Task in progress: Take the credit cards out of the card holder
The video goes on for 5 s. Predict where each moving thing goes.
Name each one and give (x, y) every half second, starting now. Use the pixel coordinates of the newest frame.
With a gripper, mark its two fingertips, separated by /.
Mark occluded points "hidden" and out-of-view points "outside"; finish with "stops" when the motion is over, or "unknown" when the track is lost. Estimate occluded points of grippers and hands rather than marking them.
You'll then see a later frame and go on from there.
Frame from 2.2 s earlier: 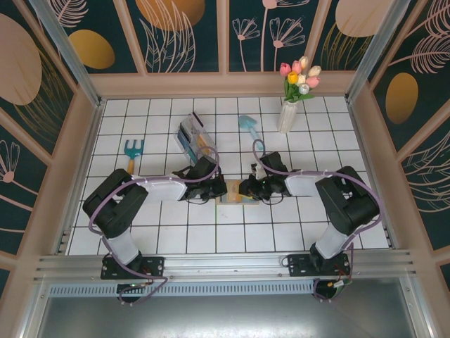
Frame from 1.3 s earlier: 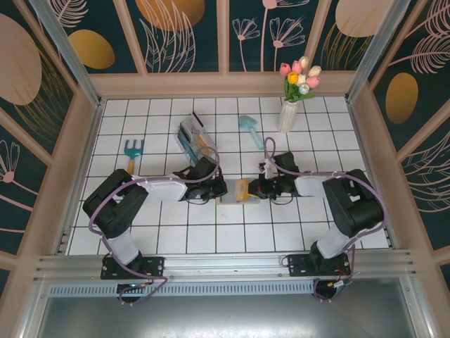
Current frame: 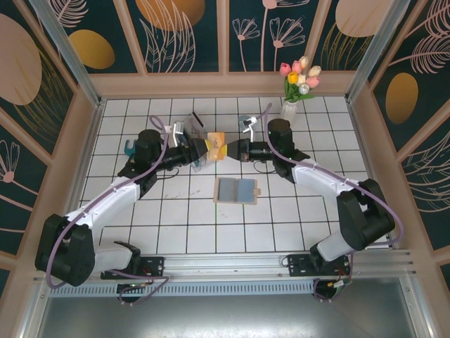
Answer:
orange card with lettering: (216, 146) (207, 144) (200, 145) (193, 141) (195, 142) (199, 138) (201, 140) (202, 143) stops
robot's left gripper: (203, 150)/(210, 145) (202, 142)/(204, 140) (194, 139)/(194, 139) (186, 136)/(186, 136) (179, 143)/(181, 139) (160, 181)/(173, 166) (157, 187)/(173, 171) (157, 188)/(173, 172) (158, 188)/(173, 173) (158, 189)/(174, 174) (160, 190)/(176, 176)
robot's right gripper: (221, 150)/(221, 150) (213, 151)/(213, 151) (206, 150)/(209, 152) (198, 145)/(199, 147) (199, 146)/(200, 146) (204, 141)/(204, 141) (204, 143)/(204, 143) (205, 142)/(206, 142) (206, 144)/(206, 144) stops

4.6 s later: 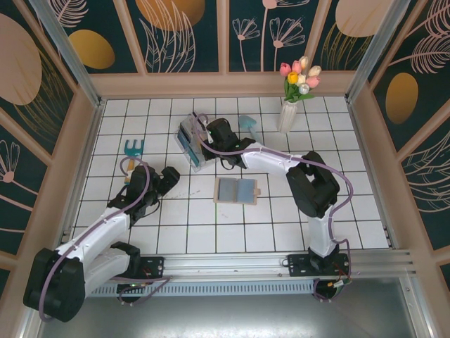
robot's left gripper: (159, 189)/(174, 174) (160, 190)/(177, 176) (172, 188)/(190, 177) (206, 185)/(222, 179) (219, 192)/(231, 189) (218, 193)/(231, 189) (220, 193)/(231, 190) (219, 194)/(232, 190) (224, 193)/(236, 190) (230, 192)/(239, 189) (243, 189)/(251, 186)
robot's right gripper: (205, 146)/(207, 146) (206, 144)/(214, 142) (237, 168)/(250, 171) (242, 178)/(253, 184) (243, 180)/(253, 186) (243, 180)/(253, 186) (243, 181)/(253, 187) (243, 181)/(253, 187) (243, 181)/(253, 187) (244, 183)/(254, 188) (257, 173)/(265, 180)

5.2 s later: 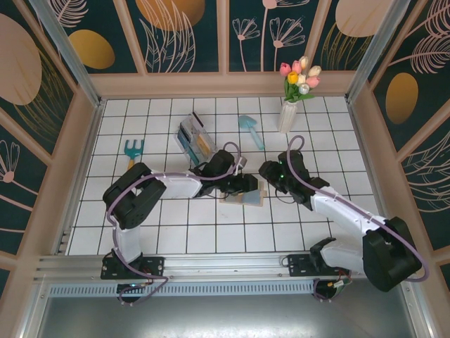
robot's left gripper: (250, 189)/(258, 187) (241, 188)/(246, 187) (222, 190)/(228, 189) (223, 195)/(231, 193) (227, 195)/(233, 193) (233, 192)/(239, 191) (246, 189)/(251, 188) (242, 188)/(247, 187) (239, 190)/(242, 189) stops
robot's right gripper: (263, 169)/(271, 176) (258, 181)/(263, 185) (253, 185)/(257, 189) (252, 186)/(257, 189) (252, 186)/(257, 189) (252, 186)/(257, 189) (256, 179)/(261, 182) (262, 177)/(267, 181) (252, 181)/(257, 183) (253, 187)/(258, 189) (253, 187)/(258, 190)

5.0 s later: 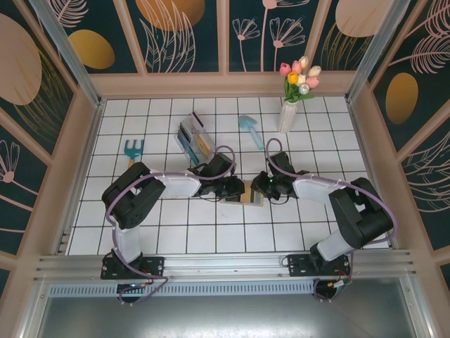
orange card with black stripe: (248, 192) (248, 192) (240, 190) (228, 187) (217, 161) (213, 134) (212, 134) (212, 142) (207, 145) (203, 145) (202, 146)
robot's left gripper: (240, 192)/(243, 191) (241, 193)/(244, 192) (234, 189)/(234, 189) (225, 185)/(225, 185) (213, 163)/(213, 163) (207, 138)/(207, 138) (206, 138)/(206, 138) (197, 145)/(201, 140) (147, 170)/(166, 157) (146, 185)/(165, 171) (157, 189)/(174, 175)
robot's right gripper: (253, 187)/(258, 190) (253, 187)/(258, 190) (253, 187)/(257, 190) (253, 185)/(258, 188) (238, 157)/(245, 164) (220, 140)/(222, 146) (219, 135)/(218, 138) (219, 142)/(219, 142) (210, 144)/(211, 144) (204, 143)/(205, 143) (205, 144)/(206, 144)

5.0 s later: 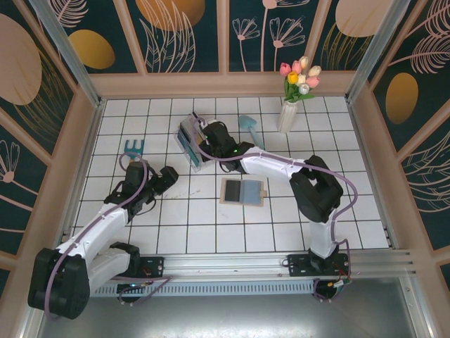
robot's left gripper: (157, 189)/(174, 175) (160, 189)/(176, 175) (161, 189)/(177, 175) (161, 189)/(178, 175) (162, 189)/(178, 175) (172, 184)/(188, 173) (192, 181)/(209, 173) (211, 182)/(228, 176) (222, 181)/(238, 176) (225, 181)/(233, 178) (222, 187)/(227, 185)
robot's right gripper: (205, 144)/(206, 144) (204, 143)/(205, 143) (204, 143)/(205, 143) (203, 146)/(206, 144) (206, 138)/(217, 135) (245, 166)/(258, 171) (241, 179)/(248, 182) (238, 183)/(243, 186) (240, 191)/(246, 193) (244, 186)/(248, 189) (239, 186)/(242, 188)

